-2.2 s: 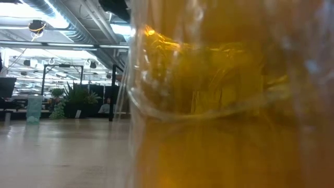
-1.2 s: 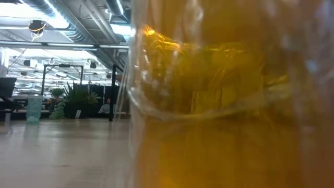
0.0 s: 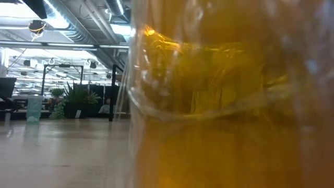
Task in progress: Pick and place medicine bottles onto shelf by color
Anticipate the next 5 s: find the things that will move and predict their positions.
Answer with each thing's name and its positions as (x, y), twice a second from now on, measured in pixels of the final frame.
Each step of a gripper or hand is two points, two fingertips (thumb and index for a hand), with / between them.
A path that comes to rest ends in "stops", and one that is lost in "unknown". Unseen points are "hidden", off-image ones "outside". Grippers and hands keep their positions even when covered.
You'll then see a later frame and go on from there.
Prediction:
black robot gripper: (45, 18)/(42, 18) (47, 29)/(45, 28) (14, 10)/(11, 9) outside outside outside outside outside outside outside outside

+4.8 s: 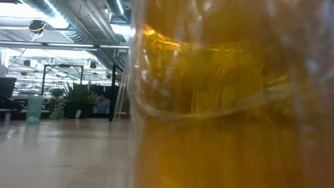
white bottle with blue label: hidden hidden hidden hidden hidden hidden hidden hidden (9, 4) (82, 4) (125, 4)

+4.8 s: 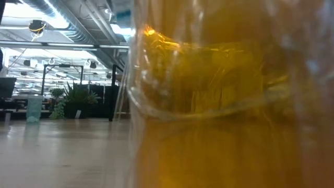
black robot gripper: outside outside (147, 48)/(140, 50) (146, 55)/(139, 56) (146, 61)/(138, 62) (145, 65)/(138, 65) (146, 65)/(138, 66) (147, 65)/(139, 66) (148, 66)/(139, 67) (148, 59)/(139, 61) (146, 51)/(138, 53)

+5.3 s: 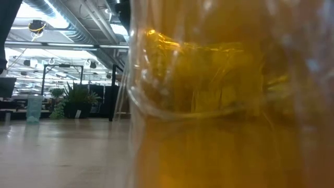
black robot gripper: (146, 43)/(138, 46) (144, 61)/(136, 63) (141, 70)/(134, 71) (140, 69)/(133, 70) (135, 46)/(130, 46) (111, 32)/(109, 33) (75, 47)/(72, 46) (45, 61)/(42, 60) (39, 74)/(39, 74) (34, 91)/(36, 90) (38, 102)/(39, 101)

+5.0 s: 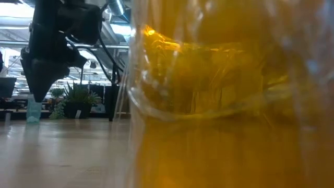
translucent green medicine bottle: (34, 109) (34, 109) (42, 105) (49, 101) (57, 98) (101, 56) (129, 32) hidden hidden hidden hidden
black robot gripper: (38, 102)/(39, 101) (35, 111)/(37, 109) (43, 106)/(44, 104) (51, 101)/(52, 99) (58, 96)/(59, 95) (100, 54)/(99, 53) (127, 29)/(126, 29) (149, 38)/(145, 38) outside outside outside

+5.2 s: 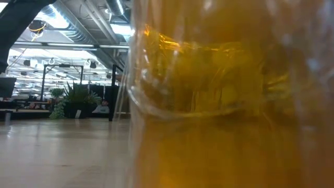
human hand: outside outside outside outside outside (30, 105)/(27, 108) (35, 109)/(33, 112) stops

